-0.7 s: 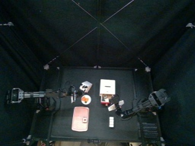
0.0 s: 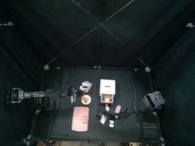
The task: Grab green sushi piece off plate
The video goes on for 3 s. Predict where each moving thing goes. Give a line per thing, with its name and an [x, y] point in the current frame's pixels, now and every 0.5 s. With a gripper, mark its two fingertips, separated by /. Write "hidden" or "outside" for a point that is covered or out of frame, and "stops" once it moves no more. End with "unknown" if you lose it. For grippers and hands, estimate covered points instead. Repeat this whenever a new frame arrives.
robot's right gripper: [96, 114]/[98, 109] [88, 124]/[89, 117] [85, 123]/[86, 116] stops

